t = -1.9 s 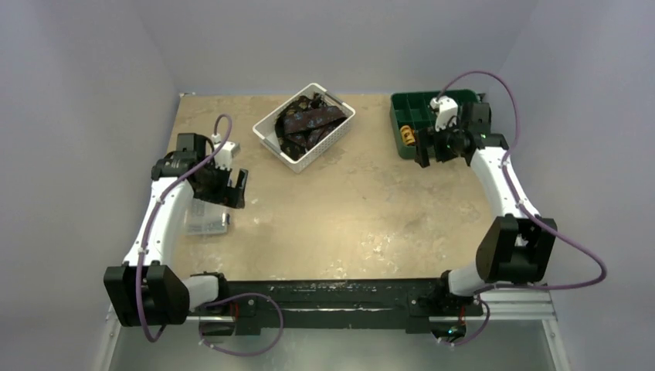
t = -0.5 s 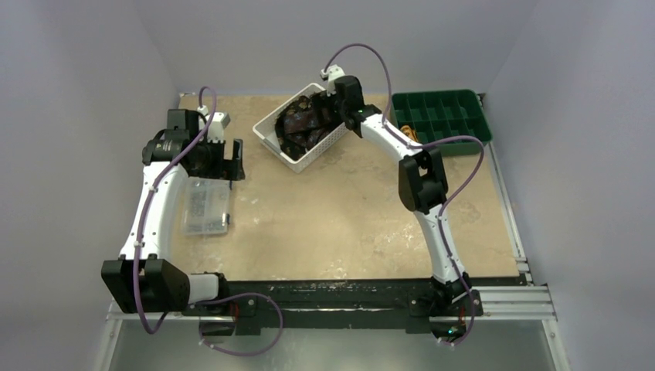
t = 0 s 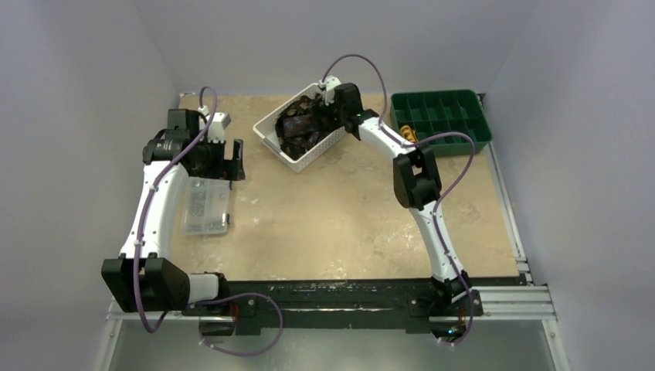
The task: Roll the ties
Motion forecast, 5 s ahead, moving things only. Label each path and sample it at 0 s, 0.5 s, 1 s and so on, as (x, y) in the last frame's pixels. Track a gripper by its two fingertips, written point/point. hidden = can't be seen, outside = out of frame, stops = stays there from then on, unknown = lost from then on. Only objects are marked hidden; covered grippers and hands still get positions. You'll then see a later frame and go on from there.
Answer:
dark brown patterned tie: (303, 123) (306, 118) (311, 85) (316, 71) (326, 73) (343, 181) (360, 168) (377, 183) (384, 190) (383, 187) (373, 188)
robot's left gripper: (214, 174)/(244, 176) (214, 174)/(244, 176) (214, 173)/(245, 175) (217, 168)/(247, 171) (223, 156)/(252, 163) (235, 176)/(260, 186) (244, 184)/(265, 199) (307, 188)/(308, 211) (333, 183)/(329, 202) (328, 194)/(327, 196) (297, 198)/(298, 206)
robot's right gripper: (317, 126)/(338, 115) (325, 114)/(327, 113) (320, 69)/(322, 69) (326, 51)/(327, 50) (344, 44)/(345, 43) (344, 171)/(345, 171) (384, 150)/(386, 150) (399, 173)/(401, 173) (409, 182)/(411, 182) (405, 178)/(406, 177) (384, 166)/(386, 165)

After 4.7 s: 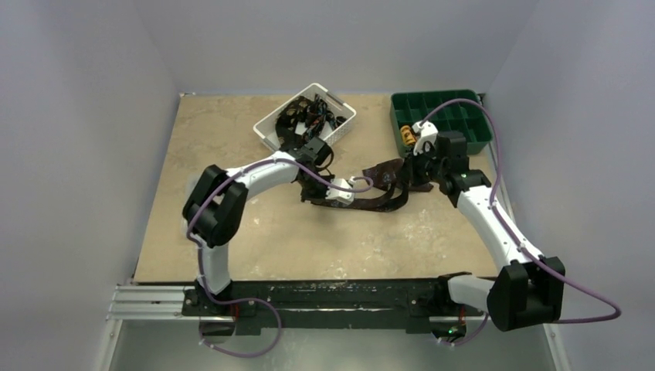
dark brown patterned tie: (382, 185) (369, 190) (358, 194) (355, 192) (332, 169) (311, 171) (318, 215) (303, 226) (303, 226) (306, 226) (308, 216)
robot's left gripper: (320, 202)/(320, 203) (293, 187)/(300, 196) (294, 211)/(303, 211) (303, 209)/(304, 209) (325, 104)/(325, 105) (311, 84)/(312, 86) (261, 148)/(261, 149) (259, 213)/(259, 214) (263, 208)/(263, 210) (262, 208)/(263, 210) (247, 183)/(248, 183)
robot's right gripper: (397, 174)/(399, 173) (385, 170)/(387, 169) (387, 179)/(389, 179) (388, 181)/(390, 181) (381, 144)/(404, 140) (378, 114)/(398, 96) (353, 169)/(363, 153) (316, 185)/(324, 171) (280, 207)/(285, 193) (304, 208)/(304, 206) (376, 161)/(390, 150)

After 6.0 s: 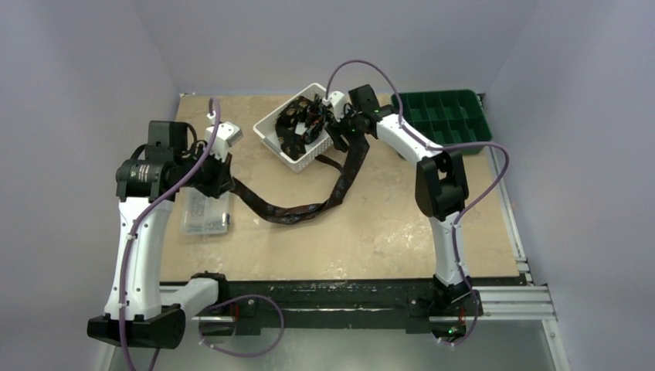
dark brown patterned tie: (312, 196) (318, 197) (326, 206) (326, 209) (326, 208) (327, 199) (329, 183) (339, 199) (342, 206) (351, 205) (378, 202)
robot's left gripper: (234, 184)/(235, 185) (235, 186)/(236, 187) (236, 186)/(237, 187) (240, 175)/(241, 176) (239, 176)/(240, 176) (238, 173)/(239, 174) (250, 165)/(251, 165) (240, 175)/(241, 175) (238, 187)/(239, 187) (237, 187)/(239, 187) (232, 191)/(248, 197)
robot's right gripper: (337, 147)/(348, 133) (357, 154)/(362, 149) (381, 180)/(388, 162) (351, 203)/(335, 178) (363, 208)/(341, 193) (372, 195)/(371, 193) (409, 161)/(410, 159) (399, 191)/(403, 174) (415, 188)/(423, 163) (427, 216)/(432, 208) (473, 206)/(480, 199)

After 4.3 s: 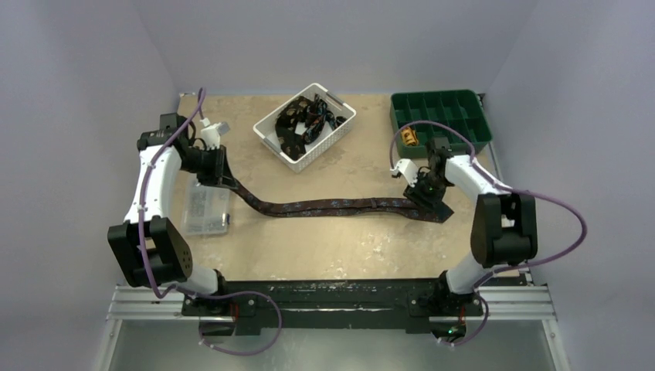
dark brown patterned tie: (342, 206) (369, 203) (380, 202) (379, 202) (379, 202) (379, 202) (380, 202) (381, 201) (391, 197) stops
robot's left gripper: (237, 186)/(238, 186) (231, 190)/(243, 190) (279, 196)/(285, 215) (305, 169)/(314, 183) (272, 160)/(291, 175) (266, 157)/(286, 171) (263, 159)/(285, 172) (265, 163)/(280, 186) (272, 185)/(278, 209) (292, 198)/(292, 224) (299, 199)/(299, 224)
robot's right gripper: (424, 213)/(429, 203) (459, 210)/(465, 202) (468, 202)/(476, 192) (420, 189)/(430, 163) (390, 208)/(390, 180) (390, 210)/(388, 193) (391, 209)/(390, 186) (388, 201)/(388, 178) (403, 204)/(404, 188) (417, 203)/(421, 179) (445, 202)/(449, 179)

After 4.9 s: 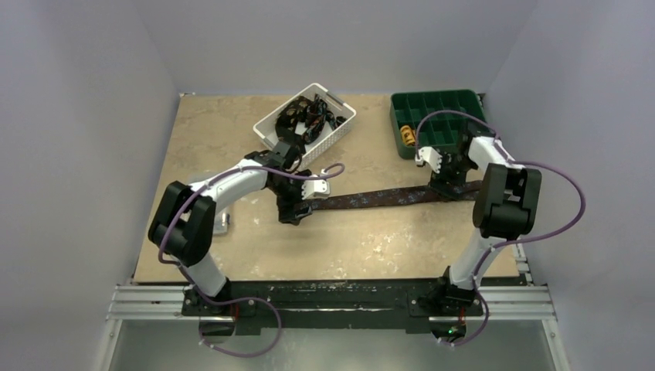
dark brown patterned tie: (395, 197) (397, 205) (399, 216) stops
robot's left gripper: (299, 199)/(299, 224) (296, 207)/(296, 220) (298, 218)/(298, 223) (303, 199)/(304, 226) (289, 179)/(297, 205) (282, 180)/(293, 205) (281, 192)/(288, 214) (289, 204)/(291, 225) (266, 176)/(280, 193) (262, 181)/(276, 196) (265, 184)/(276, 198)
robot's right gripper: (444, 201)/(449, 177) (452, 207)/(454, 185) (461, 228)/(462, 206) (444, 221)/(446, 196) (407, 222)/(406, 196) (397, 228)/(396, 205) (398, 224)/(397, 211) (397, 231)/(394, 206) (355, 230)/(352, 208) (346, 230)/(344, 217) (344, 227)/(343, 216)

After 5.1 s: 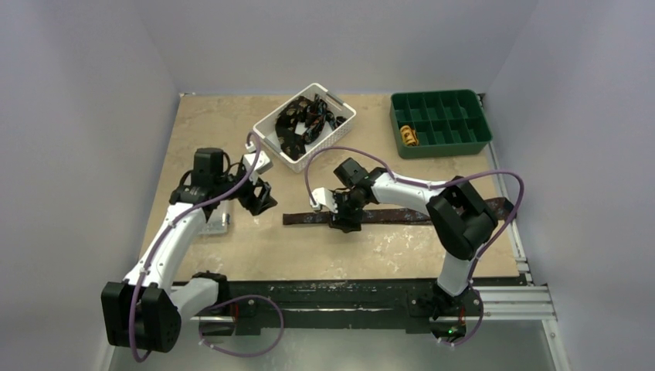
dark brown patterned tie: (399, 215) (399, 215) (399, 215) (400, 215) (401, 215) (401, 215) (403, 215) (410, 214) stops
robot's left gripper: (265, 184)/(277, 202) (265, 158)/(282, 182) (273, 218)/(289, 214) (274, 218)/(280, 215) (277, 217)/(284, 214) (281, 215)/(286, 213) (284, 214)/(285, 213) (304, 207)/(304, 207) (306, 204)/(306, 204) (317, 202)/(318, 202) (326, 209)/(327, 209)
robot's right gripper: (345, 231)/(343, 213) (337, 174)/(354, 145) (325, 207)/(334, 193) (319, 218)/(322, 216) (314, 223)/(316, 222) (313, 222)/(315, 221) (315, 219)/(318, 218) (315, 218)/(317, 217) (322, 212)/(326, 210) (336, 210)/(341, 209) (335, 207)/(343, 209)

